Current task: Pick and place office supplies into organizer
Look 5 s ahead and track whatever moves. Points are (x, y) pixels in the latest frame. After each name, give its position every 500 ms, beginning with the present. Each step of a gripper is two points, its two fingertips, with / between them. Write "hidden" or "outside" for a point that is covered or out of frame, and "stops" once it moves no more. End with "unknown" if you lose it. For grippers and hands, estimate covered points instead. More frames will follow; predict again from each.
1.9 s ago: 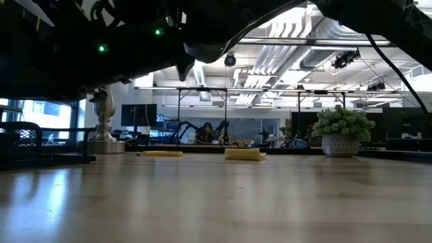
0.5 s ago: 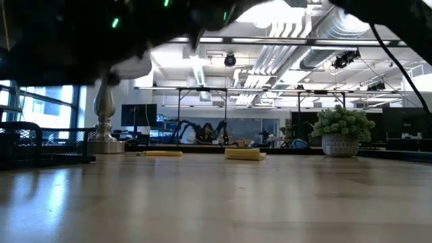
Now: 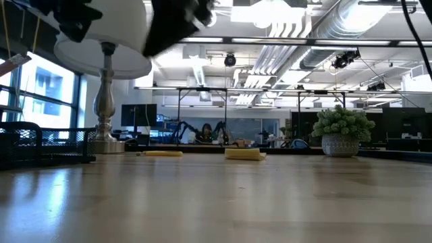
yellow-handled scissors: (159, 154) (159, 154) (159, 154) (159, 154) (159, 154) (159, 154) (160, 154) (161, 153) (164, 143) (168, 116) (167, 60)
robot's left gripper: (100, 15)/(90, 2) (122, 56)/(118, 50) (139, 78)/(140, 76) (141, 121)/(142, 122) (136, 138)/(139, 139) (141, 147)/(144, 149) (140, 154)/(143, 155) (142, 155)/(143, 155) (144, 152)/(145, 153) (159, 123)/(159, 122) (159, 60)/(157, 56)
robot's right gripper: (144, 56)/(149, 56) (200, 76)/(204, 77) (212, 70)/(214, 71) (223, 68)/(224, 69) (222, 63)/(223, 65) (222, 62)/(223, 64) (222, 61)/(222, 64) (222, 62)/(223, 64) (220, 56)/(221, 60) (221, 59)/(223, 63) (227, 20)/(229, 22)

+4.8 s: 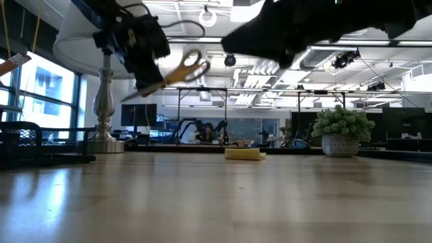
yellow-handled scissors: (172, 77) (160, 34) (141, 8) (133, 2) (123, 2) (88, 0) hidden hidden (18, 27) (13, 30) (10, 31)
robot's left gripper: (162, 85)/(161, 82) (148, 40)/(145, 35) (134, 17)/(129, 10) (126, 6)/outside (130, 14)/outside outside outside outside outside outside outside
robot's right gripper: (221, 46)/(223, 50) outside outside outside outside outside outside outside (62, 13)/(64, 15) (52, 16)/(53, 17) (52, 12)/(52, 13)

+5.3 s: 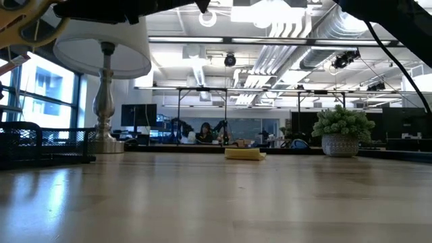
yellow-handled scissors: (11, 30) (9, 53) (49, 144) (135, 175) stops
robot's left gripper: outside outside outside outside (96, 3)/outside outside (171, 86)/(164, 81) (197, 125)/(189, 124) (187, 152)/(180, 154) (194, 166)/(190, 169) (195, 172)/(192, 176)
robot's right gripper: (54, 10)/(54, 10) outside (66, 20)/(66, 20) (176, 54)/(175, 58) (242, 27)/(241, 32) outside (348, 54)/(350, 54) (346, 62)/(348, 61) (338, 62)/(340, 61) (336, 62)/(338, 61) (334, 61)/(336, 60)

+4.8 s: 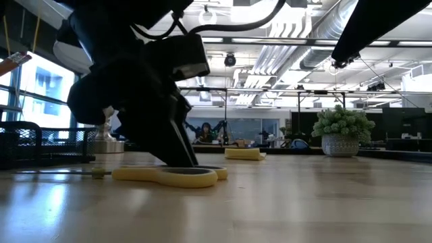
yellow-handled scissors: (135, 175) (134, 172) (145, 73) hidden hidden hidden hidden hidden hidden hidden hidden
robot's left gripper: (197, 171)/(194, 175) (192, 174)/(191, 175) (196, 89)/(196, 88) outside outside outside outside outside outside outside outside
robot's right gripper: (336, 61)/(338, 61) (333, 60)/(335, 59) (333, 60)/(335, 59) (322, 31)/(324, 34) (223, 25)/(231, 28) outside outside outside outside outside outside

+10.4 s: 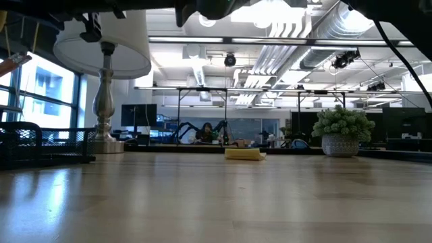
yellow-handled scissors: (0, 26) (0, 24) (1, 37) (2, 51) (2, 50) (2, 50) (2, 47) (0, 41) stops
robot's right gripper: outside outside outside (32, 25)/(52, 30) outside/(31, 5) outside outside/(16, 20) outside (100, 44)/(110, 50) (234, 110)/(236, 103) (236, 138)/(237, 131)

